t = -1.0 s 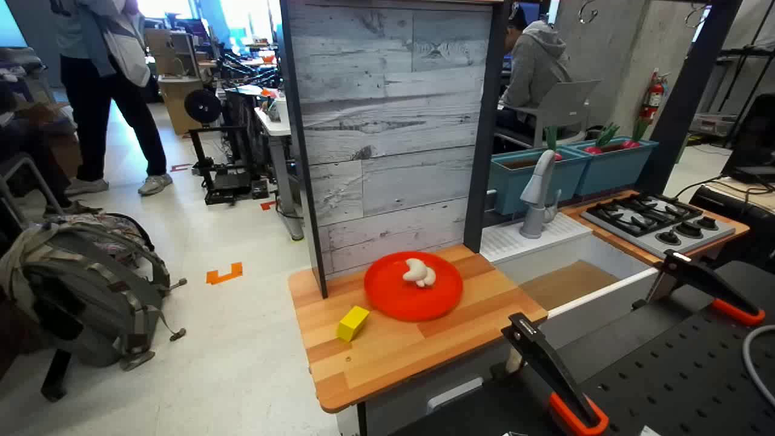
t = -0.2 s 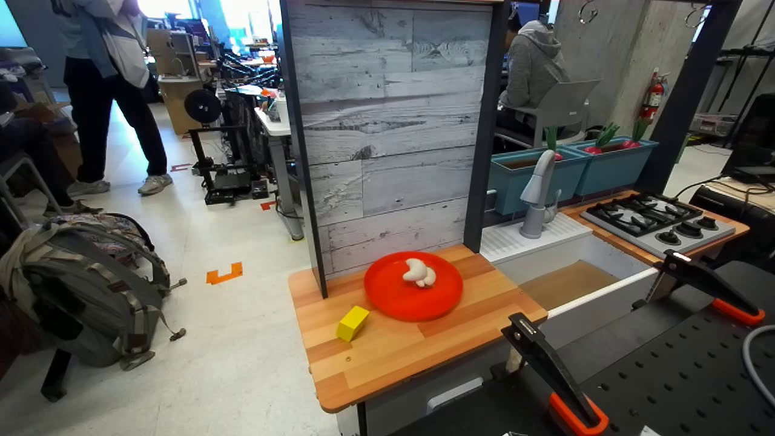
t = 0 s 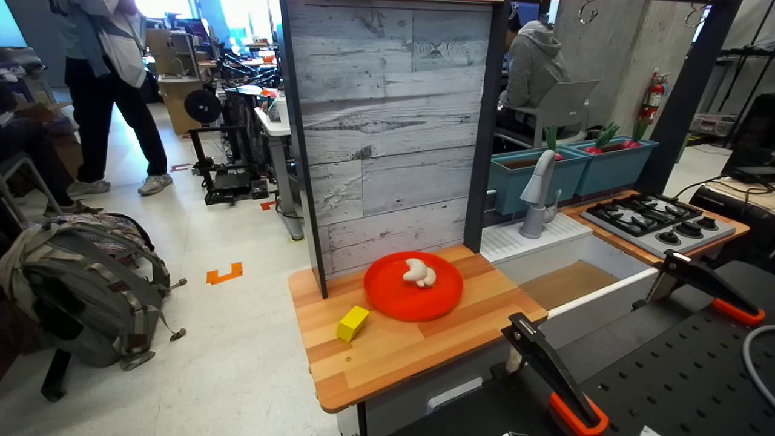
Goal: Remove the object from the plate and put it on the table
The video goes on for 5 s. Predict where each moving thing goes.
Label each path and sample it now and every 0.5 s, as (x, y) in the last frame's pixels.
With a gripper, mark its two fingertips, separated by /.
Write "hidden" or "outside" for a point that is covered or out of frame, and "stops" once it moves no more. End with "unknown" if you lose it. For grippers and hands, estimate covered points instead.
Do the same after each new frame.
white toy mushroom: (419, 272) (419, 272) (419, 272) (419, 272) (419, 272) (419, 272) (419, 272) (419, 268) (427, 256) (484, 256) (531, 258)
gripper: outside outside (597, 84)/(546, 96) (529, 182)/(483, 193) (482, 233)/(440, 244) (450, 251)/(410, 260) (437, 269)/(402, 278) (422, 277)/(409, 280) (423, 260)/(415, 262) (483, 252)/(476, 254) (533, 272)/(525, 274)

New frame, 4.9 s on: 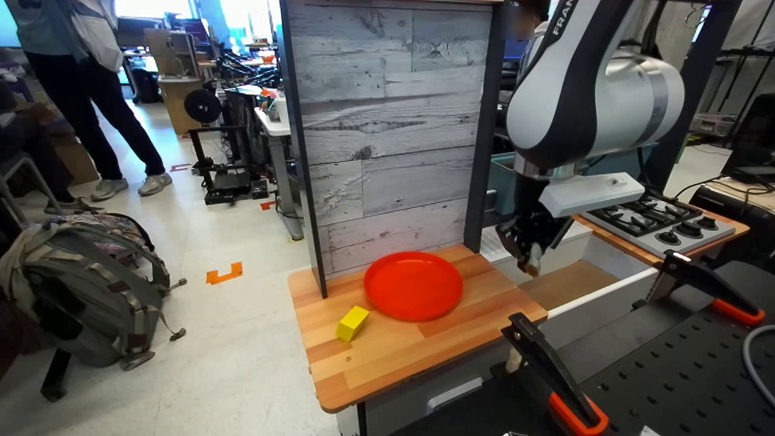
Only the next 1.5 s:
white toy mushroom: (533, 257) (521, 265) (510, 272) (499, 280)
gripper: (531, 267)/(523, 269) (524, 290)/(517, 293) (519, 284)/(498, 292) (521, 265)/(482, 278)

